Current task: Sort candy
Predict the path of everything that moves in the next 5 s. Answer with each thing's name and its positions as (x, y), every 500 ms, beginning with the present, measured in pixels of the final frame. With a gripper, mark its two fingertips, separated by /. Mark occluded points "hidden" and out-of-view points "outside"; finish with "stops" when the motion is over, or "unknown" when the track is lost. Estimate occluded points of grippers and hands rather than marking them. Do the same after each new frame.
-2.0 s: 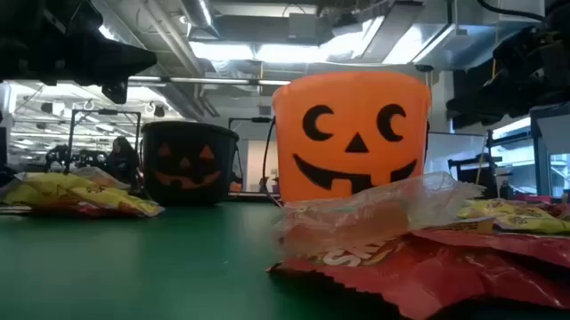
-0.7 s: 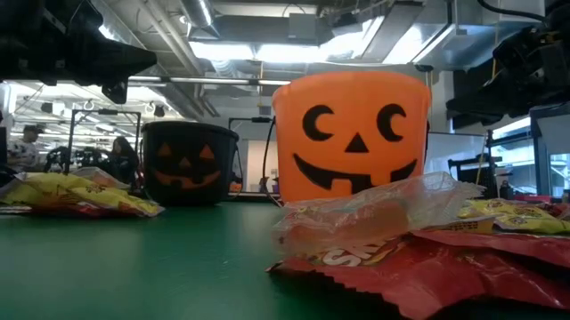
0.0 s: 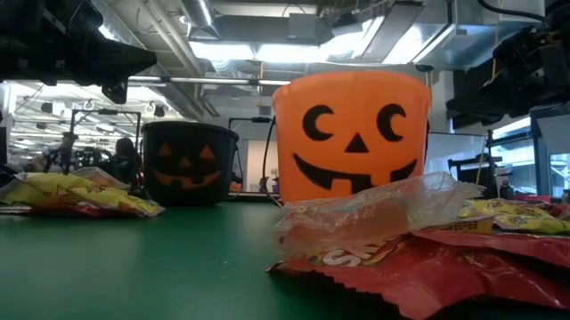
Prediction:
orange candy in clear wrapper: (99, 180) (99, 180) (99, 180) (99, 180) (99, 180) (99, 180) (99, 180) (99, 180) (101, 180) (100, 180) (149, 112)
robot's left gripper: (154, 56)/(154, 56) (154, 56)/(154, 56) (154, 56)/(154, 55) (156, 52)/(156, 52) (154, 56)/(154, 56) (128, 93)/(128, 93) (128, 115)/(125, 111) (113, 153)/(103, 150) (96, 182)/(83, 182) (86, 188)/(85, 188) (142, 117)/(142, 117)

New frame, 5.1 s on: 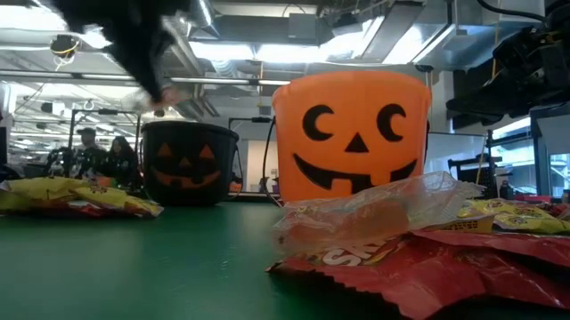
orange candy in clear wrapper: (159, 98) (181, 87) (205, 102) hidden hidden hidden hidden hidden hidden hidden hidden
robot's left gripper: (163, 101)/(163, 101) (183, 87)/(183, 87) (207, 101)/(207, 101) (204, 100)/(206, 100) (181, 72)/(177, 66) (118, 112)/(109, 107) (56, 183)/(47, 182) (43, 211)/(35, 212) (56, 207)/(56, 207) (97, 159)/(97, 159) (74, 198)/(67, 200)

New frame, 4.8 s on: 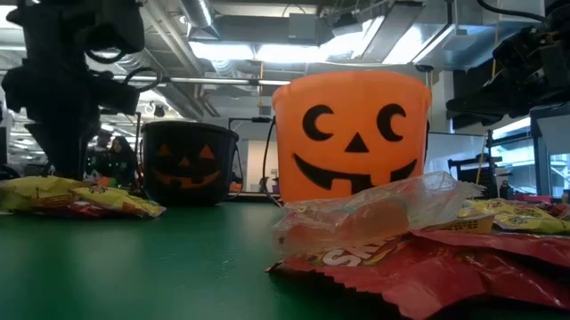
robot's left gripper: (78, 185)/(74, 186) (64, 210)/(60, 214) (73, 211)/(72, 212) (99, 184)/(99, 184) (98, 187)/(98, 188) (82, 210)/(90, 212) (70, 216)/(80, 216) (72, 212)/(74, 212) (162, 115)/(162, 115) (308, 27)/(308, 26) (326, 49)/(328, 40)

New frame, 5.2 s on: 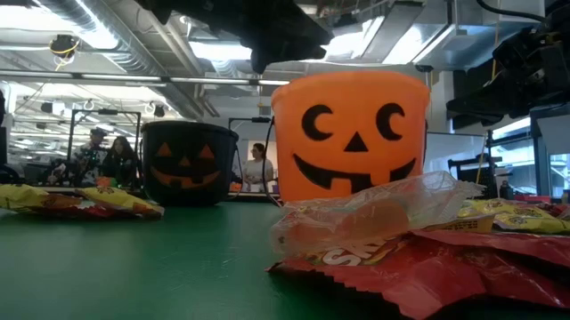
yellow candy packet: (120, 201) (120, 201) (120, 201) (120, 201) (120, 201) (121, 201) (126, 203) (130, 205) (165, 168) (219, 105) (274, 42)
robot's left gripper: (325, 51)/(329, 39) (324, 36)/(328, 24) (233, 78)/(234, 72) (163, 139)/(162, 137) (140, 175)/(137, 174) (139, 172)/(130, 160) (131, 168)/(110, 165) (116, 208)/(90, 214) (125, 185)/(123, 185) (215, 36)/(215, 36) (271, 10)/(271, 10)
robot's right gripper: (449, 101)/(449, 101) (449, 101)/(449, 101) (449, 101)/(449, 101) (449, 101)/(449, 101) (445, 83)/(445, 83) (456, 12)/(456, 12) (433, 30)/(429, 39) (423, 26)/(415, 45) (421, 26)/(416, 41) outside/(394, 12) (340, 4)/outside

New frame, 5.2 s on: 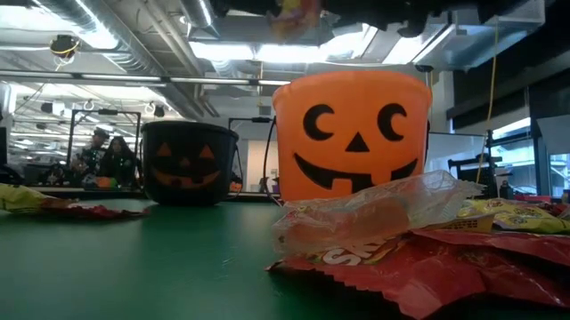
yellow candy packet: (296, 17) (301, 23) (322, 16) hidden hidden hidden hidden hidden hidden hidden hidden
robot's left gripper: (280, 12)/(280, 12) (292, 8)/(292, 8) outside outside (278, 6)/outside (281, 19)/(285, 8) (280, 17)/(283, 8) (264, 24)/(266, 21) (236, 35)/(237, 31) (217, 58)/(215, 52) (216, 59)/(212, 52)
robot's right gripper: outside (305, 22)/(302, 15) (313, 13)/(312, 12) outside outside outside outside (474, 22)/(470, 31) (438, 87)/(440, 91) (473, 111)/(471, 116) (530, 170)/(527, 173)

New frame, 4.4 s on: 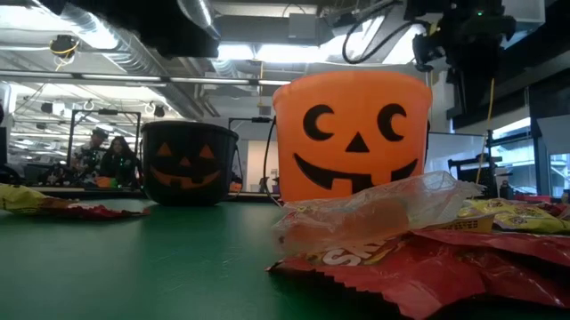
red candy packet: (550, 210) (550, 210) (550, 210) (543, 206) (532, 200) (520, 193) (442, 137) (374, 93) (320, 57) hidden hidden
robot's left gripper: (219, 53)/(217, 46) (216, 60)/(213, 54) (214, 55)/(209, 47) (214, 57)/(211, 50) (214, 56)/(211, 50) (215, 57)/(212, 53) (217, 60)/(216, 55) (219, 62)/(220, 59) (218, 68)/(221, 65) stops
robot's right gripper: (470, 108)/(467, 112) (522, 159)/(519, 163) (545, 193)/(536, 198) (542, 195)/(533, 200) (562, 218)/(556, 218) (525, 204)/(525, 204) (401, 106)/(401, 107) (313, 51)/(314, 52) (326, 47)/(325, 50) (350, 62)/(342, 75) (437, 90)/(429, 101)

